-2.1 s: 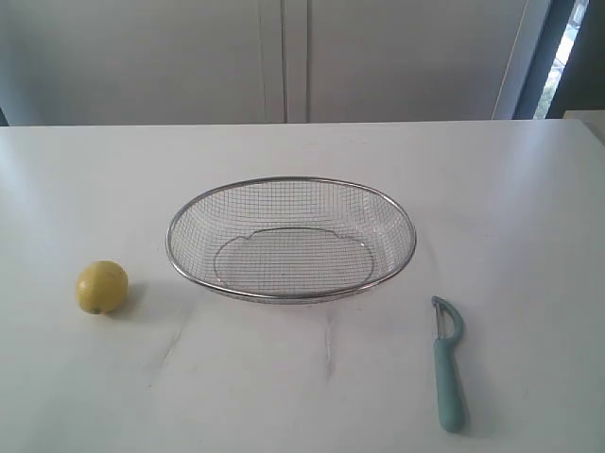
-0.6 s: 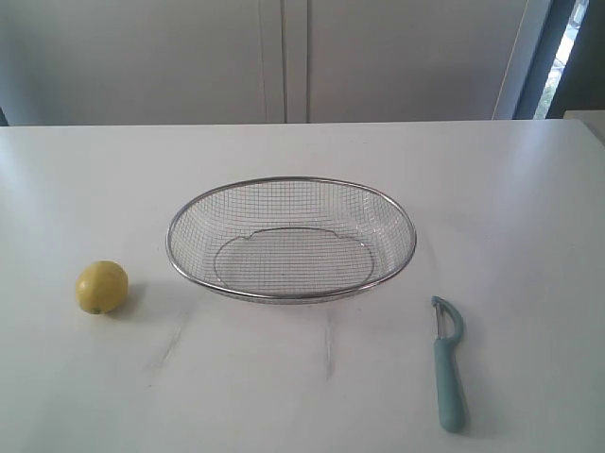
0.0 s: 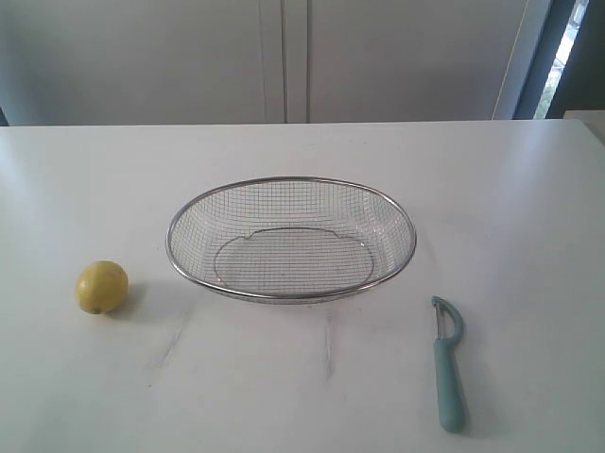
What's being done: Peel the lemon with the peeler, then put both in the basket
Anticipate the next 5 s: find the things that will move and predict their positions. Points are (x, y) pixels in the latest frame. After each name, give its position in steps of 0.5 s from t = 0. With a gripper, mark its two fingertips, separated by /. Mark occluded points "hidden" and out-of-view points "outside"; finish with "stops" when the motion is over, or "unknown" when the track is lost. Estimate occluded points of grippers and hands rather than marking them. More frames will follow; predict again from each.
robot's right gripper: outside outside outside outside outside outside outside outside (589, 339)/(589, 339) (473, 360)/(473, 360) (460, 332)/(460, 332)

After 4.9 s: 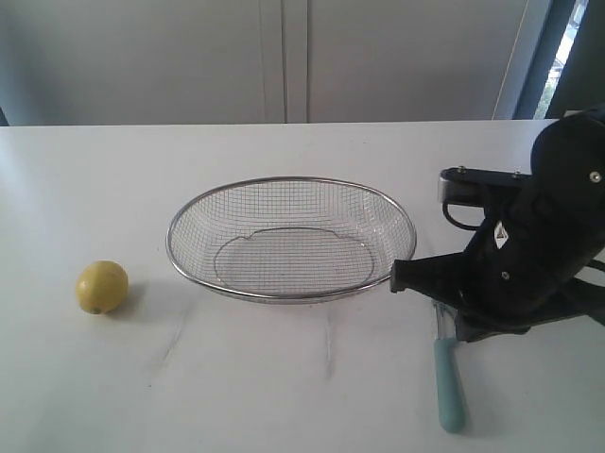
teal peeler: (449, 364) (449, 364) (449, 364) (449, 364) (449, 364) (451, 364) (453, 364) (455, 365) (487, 311) (470, 256) (411, 232)
robot's right gripper: (461, 335)/(461, 335) (455, 345)/(455, 345) (435, 351)/(476, 359) (417, 360)/(478, 371) (419, 375)/(475, 382) (417, 379)/(472, 386) (431, 391)/(469, 395) (437, 390)/(464, 392) (475, 340)/(503, 336) (492, 282)/(517, 270) (387, 272)/(403, 257)

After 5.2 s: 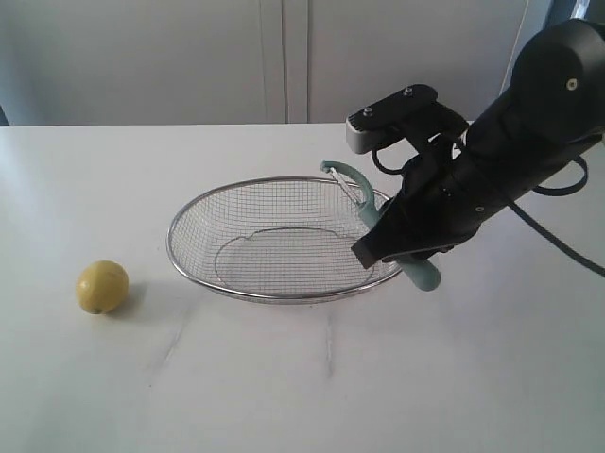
teal peeler: (384, 226) (386, 226) (386, 226) (386, 226) (386, 226) (386, 226) (386, 225) (386, 225) (385, 222) (382, 219) (372, 221)
robot's left gripper: outside outside outside outside outside outside outside outside outside (31, 258)/(35, 258) (44, 260)/(117, 243)
robot's right gripper: (378, 257)/(398, 245) (377, 256)/(398, 247) (376, 256)/(398, 247) (376, 255)/(398, 246) (376, 255)/(398, 246) (376, 255)/(398, 246) (376, 255)/(398, 246) (376, 255)/(398, 246) (375, 251)/(397, 242) (372, 250)/(394, 241) (361, 250)/(383, 244)

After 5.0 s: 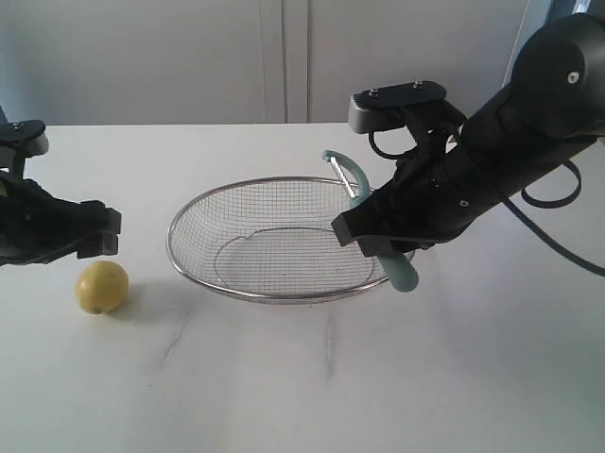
yellow lemon: (102, 287) (102, 287) (102, 287) (102, 287) (102, 287) (95, 283) (87, 278) hidden (129, 178) (172, 200) (188, 210)
teal peeler: (372, 221) (372, 221) (370, 221) (369, 221) (369, 221) (369, 221) (369, 221) (369, 222) (371, 239) (358, 274) (306, 292)
robot's left gripper: (44, 260)/(117, 243) (69, 272)/(137, 263) (76, 291)/(142, 283) (77, 294)/(143, 286) (78, 293)/(142, 286) (81, 296)/(135, 290) (65, 249)/(120, 253) (33, 170)/(95, 176) (141, 170)/(191, 212) (157, 175)/(203, 226) (181, 186)/(225, 242)
robot's right gripper: (361, 250)/(383, 244) (360, 250)/(383, 244) (358, 250)/(380, 244) (356, 250)/(379, 244) (356, 250)/(379, 244) (356, 250)/(379, 244) (356, 250)/(379, 244) (356, 250)/(379, 244) (380, 267)/(402, 259) (341, 304)/(361, 296) (291, 327)/(310, 322)

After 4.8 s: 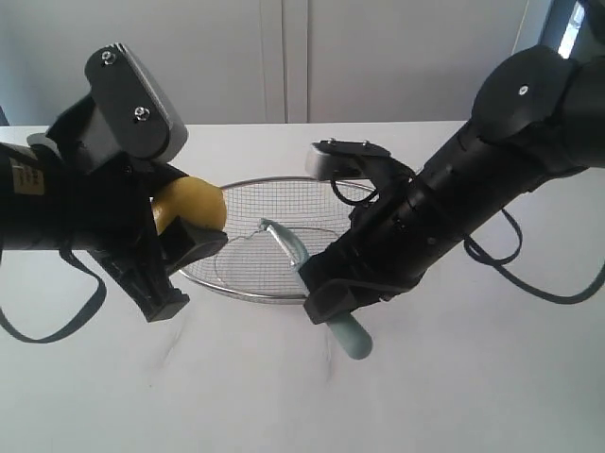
yellow lemon: (188, 210) (188, 210) (195, 207) (202, 205) (207, 207) (214, 219) stops
teal peeler: (317, 288) (291, 299) (279, 300) (268, 305) (257, 311) (257, 310) (256, 309) (248, 306) (263, 284) (277, 263) (302, 242)
robot's left gripper: (181, 186)/(225, 242) (181, 186)/(225, 242) (187, 182)/(232, 236) (193, 181)/(240, 231) (200, 196)/(246, 244) (203, 202)/(249, 248) stops
robot's right gripper: (309, 315)/(328, 308) (281, 328)/(300, 324) (265, 327)/(284, 324) (256, 334)/(275, 334) (243, 337)/(262, 338) (243, 336)/(262, 337) (243, 334)/(261, 336) (230, 326)/(249, 330) (247, 302)/(265, 309) (261, 282)/(278, 289) (281, 255)/(298, 260)

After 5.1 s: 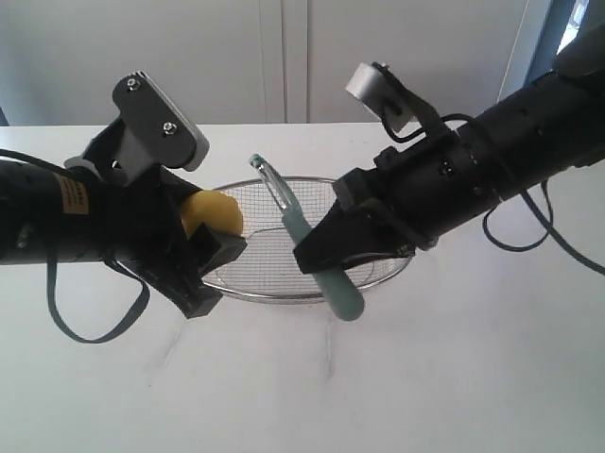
yellow lemon: (210, 219) (199, 198) (199, 199) (200, 201) stops
teal peeler: (307, 238) (269, 294) (243, 302) (243, 290) (253, 276) (271, 263) (311, 237) (352, 211) (352, 224) (285, 266) (245, 291)
robot's left gripper: (200, 202)/(247, 248) (189, 179)/(238, 225) (189, 179)/(238, 225) (190, 181)/(239, 227) (189, 182)/(239, 229) stops
robot's right gripper: (293, 261)/(310, 264) (263, 312)/(280, 317) (225, 317)/(241, 324) (221, 311)/(236, 319) (234, 291)/(249, 300) (257, 270)/(271, 280) (272, 238)/(285, 249) (331, 227)/(345, 231) (337, 264)/(355, 265) (231, 312)/(248, 317) (236, 302)/(252, 307)

